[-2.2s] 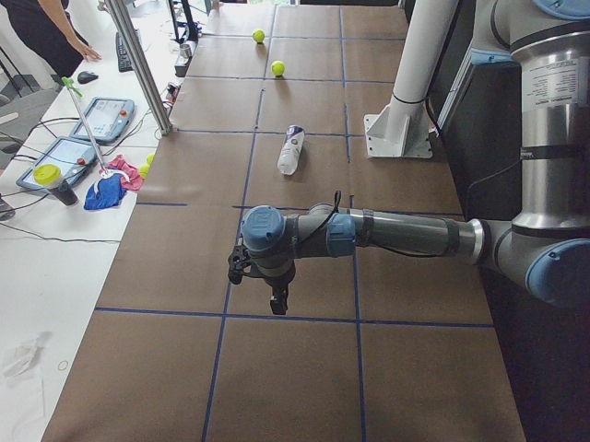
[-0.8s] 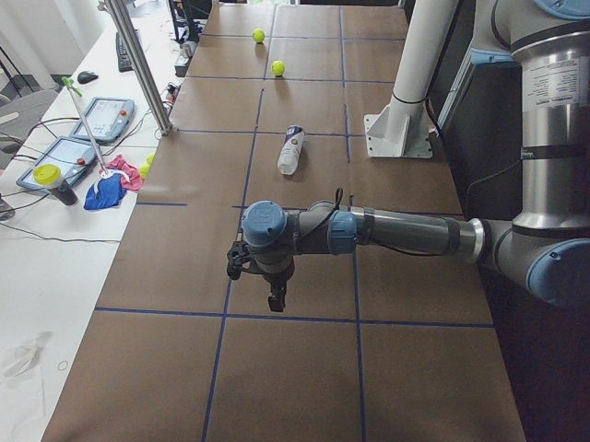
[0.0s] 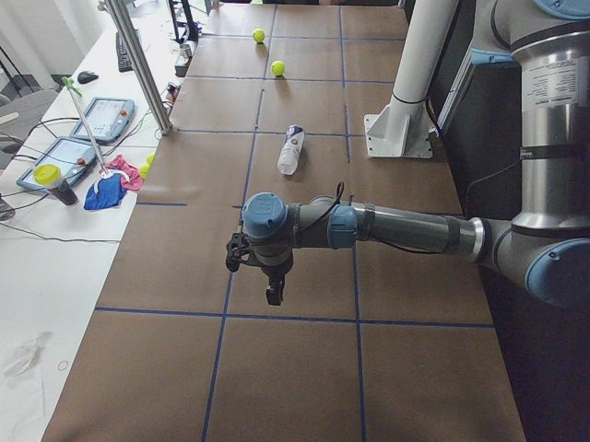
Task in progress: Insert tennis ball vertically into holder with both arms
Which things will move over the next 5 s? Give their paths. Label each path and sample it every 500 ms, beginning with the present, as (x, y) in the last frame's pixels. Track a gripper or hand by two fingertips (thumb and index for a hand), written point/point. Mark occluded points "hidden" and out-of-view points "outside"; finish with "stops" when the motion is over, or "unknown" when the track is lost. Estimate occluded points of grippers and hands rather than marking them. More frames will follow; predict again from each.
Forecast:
yellow tennis ball: hidden hidden hidden hidden hidden hidden (74, 35) (102, 93) (131, 150) (138, 160) (139, 161)
hand on the left: outside outside outside outside outside outside (77, 29)/(74, 41) (103, 80)/(96, 92) (128, 131)/(119, 143) outside outside
robot's left gripper: (280, 300)/(285, 268) (270, 273)/(281, 244) (253, 227)/(274, 207) (258, 167)/(281, 156) (276, 132)/(298, 127) (282, 125)/(304, 127) (291, 125)/(311, 130) (288, 126)/(308, 132) (287, 131)/(306, 137) (285, 136)/(305, 142) (284, 138)/(302, 144)

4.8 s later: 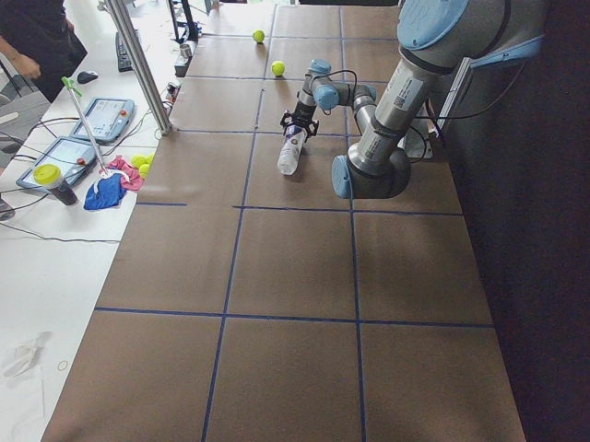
clear tennis ball can: (291, 150) (291, 150) (286, 137) (281, 114) (278, 97) (278, 93) (282, 100) (287, 107) (290, 110) stops
hand on the left: outside (13, 119)/(9, 129) (16, 118)/(12, 128) (24, 112)/(23, 123) (36, 106)/(38, 115) (53, 92)/(56, 99) outside outside outside outside outside
robot's left gripper: (285, 137)/(303, 143) (285, 139)/(301, 145) (283, 129)/(297, 134) (273, 94)/(288, 97) (268, 76)/(282, 72) (270, 87)/(284, 81) (274, 99)/(288, 92) (279, 102)/(293, 95) stops
robot's right gripper: (303, 1)/outside (303, 1)/outside (302, 1)/outside (299, 1)/outside (285, 10)/(280, 3) (278, 20)/(273, 13) (275, 35)/(270, 27) (273, 46)/(268, 38) (271, 57)/(266, 48) (275, 64)/(271, 56) (280, 70)/(276, 61)

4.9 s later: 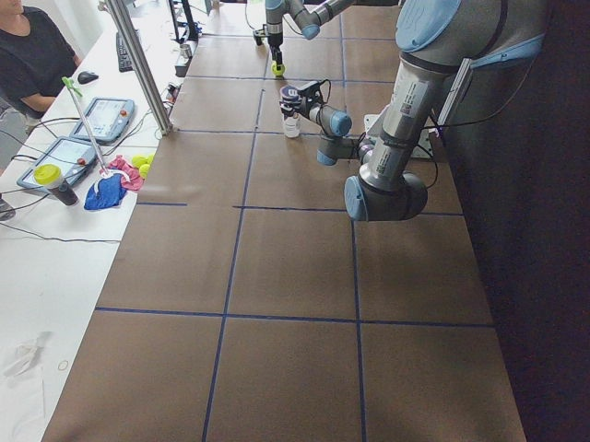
yellow tennis ball: (277, 68) (277, 68) (276, 66) (271, 58) (275, 62) (281, 69) (289, 78) (291, 111) (292, 128) stops
robot's right gripper: (280, 70)/(276, 60) (282, 73)/(278, 64) (281, 73)/(278, 66) (276, 64)/(273, 58) (276, 63)/(274, 60) (284, 77)/(283, 75) (290, 84)/(289, 81) (291, 83)/(290, 80) (292, 80)/(289, 77) (276, 65)/(275, 60) (255, 47)/(254, 39)

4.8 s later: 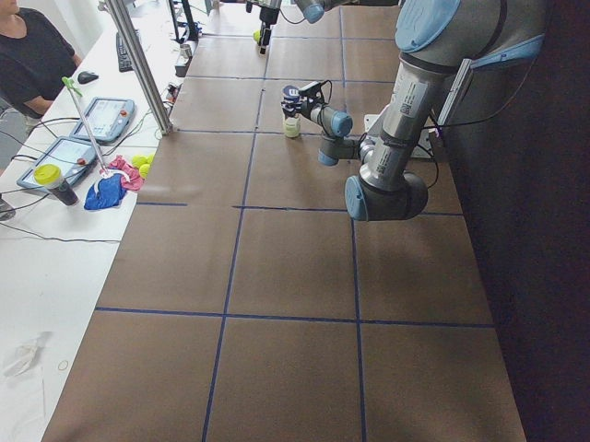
yellow tennis ball: (259, 36) (259, 36) (259, 36) (259, 36) (259, 36) (259, 36) (258, 35) (251, 31) (252, 31) (259, 34) (274, 50)
robot's right gripper: (266, 56)/(264, 49) (247, 36)/(245, 25) (245, 27)/(244, 16) (254, 31)/(253, 20) (259, 37)/(256, 25) (262, 39)/(259, 27) (262, 41)/(259, 31) (258, 39)/(254, 31) (251, 34)/(247, 27) (261, 38)/(259, 35) (282, 56)/(280, 55)

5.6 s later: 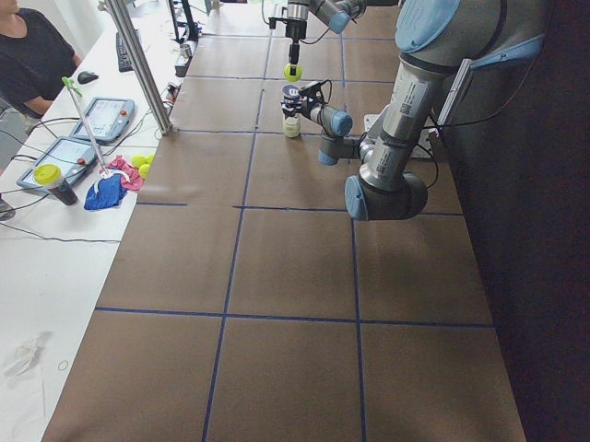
yellow tennis ball: (293, 72) (293, 76) (292, 80) (292, 92) (292, 104) (292, 116) stops
robot's left gripper: (282, 103)/(298, 95) (283, 104)/(299, 95) (283, 104)/(299, 96) (283, 104)/(299, 96) (283, 103)/(300, 94) (284, 94)/(301, 84) (282, 79)/(300, 69) (261, 97)/(279, 84) (232, 137)/(248, 122) (203, 187)/(219, 169) (207, 235)/(219, 209)
robot's right gripper: (294, 76)/(293, 75) (292, 81)/(291, 79) (292, 82)/(291, 80) (293, 80)/(291, 77) (282, 64)/(283, 63) (270, 46)/(272, 45) (263, 35)/(266, 34) (259, 23)/(261, 20) (264, 14)/(265, 8) (276, 9)/(276, 3) (284, 4)/outside

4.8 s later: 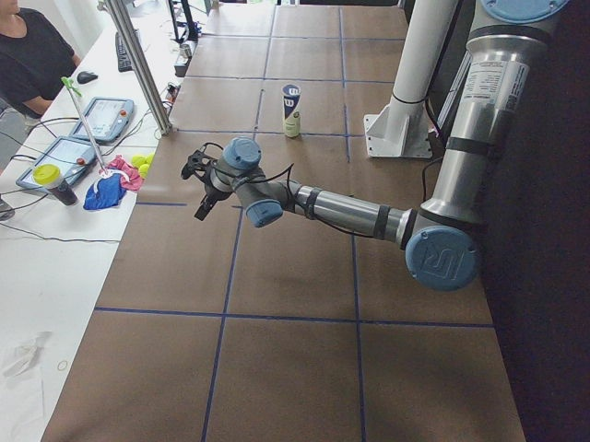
robot's left gripper: (199, 214)/(214, 192) (219, 264)/(230, 235) (237, 310)/(245, 277) (268, 320)/(270, 285) (275, 316)/(274, 282) (270, 302)/(272, 269) (272, 317)/(277, 284) (277, 318)/(281, 284) (278, 311)/(281, 278) (282, 306)/(286, 273) (283, 305)/(287, 272)
robot's right gripper: (281, 6)/outside (287, 2)/outside (289, 2)/outside outside (300, 0)/outside (302, 2)/outside (304, 3)/outside (304, 4)/outside outside stops

